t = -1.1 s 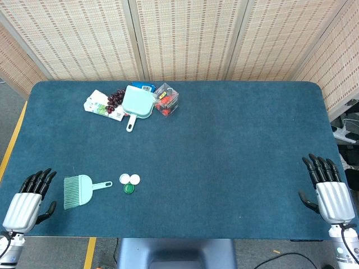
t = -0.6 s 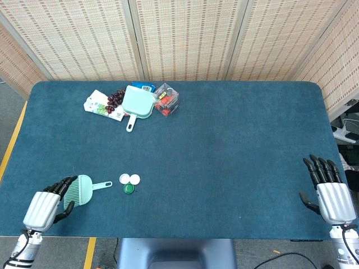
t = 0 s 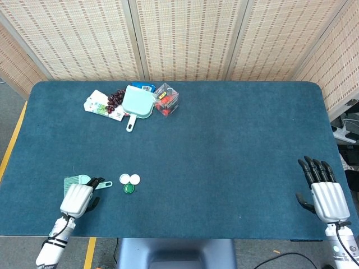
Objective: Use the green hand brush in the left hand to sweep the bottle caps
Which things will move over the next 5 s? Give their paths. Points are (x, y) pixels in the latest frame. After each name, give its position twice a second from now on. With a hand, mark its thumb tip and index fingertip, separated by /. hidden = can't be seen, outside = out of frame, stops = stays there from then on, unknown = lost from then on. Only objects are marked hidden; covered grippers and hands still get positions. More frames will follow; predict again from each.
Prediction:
mint green hand brush: (84, 191) (84, 191) (84, 190) (87, 188) (95, 184) (102, 183) (117, 184) (140, 186) (161, 187) (153, 186) (161, 194)
white bottle cap: (125, 179) (125, 179) (125, 179) (125, 179) (125, 179) (125, 179) (125, 179) hidden hidden hidden (159, 178)
white bottle cap: (135, 179) (135, 179) (135, 179) (135, 179) (135, 179) (135, 179) (137, 180) (145, 180) hidden (166, 185) (169, 185)
green bottle cap: (129, 188) (129, 188) (129, 188) (129, 188) (129, 188) (129, 188) (130, 188) (139, 189) (156, 189) (156, 189) hidden
left robot hand: (99, 198)/(104, 179) (100, 194)/(104, 178) (101, 190)/(102, 178) (102, 186)/(101, 175) (102, 180)/(100, 169) (105, 179)/(102, 169) (121, 180)/(119, 170) (144, 184)/(144, 174) (167, 187)/(167, 176) (160, 187)/(160, 176) (169, 197)/(171, 187)
right robot hand: (297, 194)/(299, 160) (298, 194)/(301, 160) (298, 194)/(300, 160) (297, 195)/(299, 161) (296, 196)/(297, 162) (295, 197)/(297, 163) (296, 196)/(298, 163) (298, 197)/(300, 163) (302, 196)/(307, 162) (302, 196)/(307, 162) (305, 195)/(312, 161)

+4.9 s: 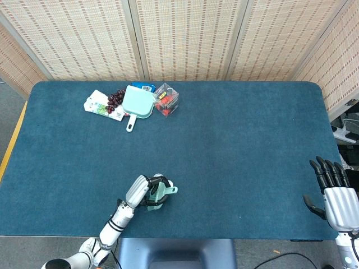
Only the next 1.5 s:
mint green hand brush: (159, 194) (169, 196) (121, 179) (104, 188)
left robot hand: (167, 196)/(169, 186) (176, 201)/(179, 191) (129, 187)/(132, 175) (117, 193)/(126, 176)

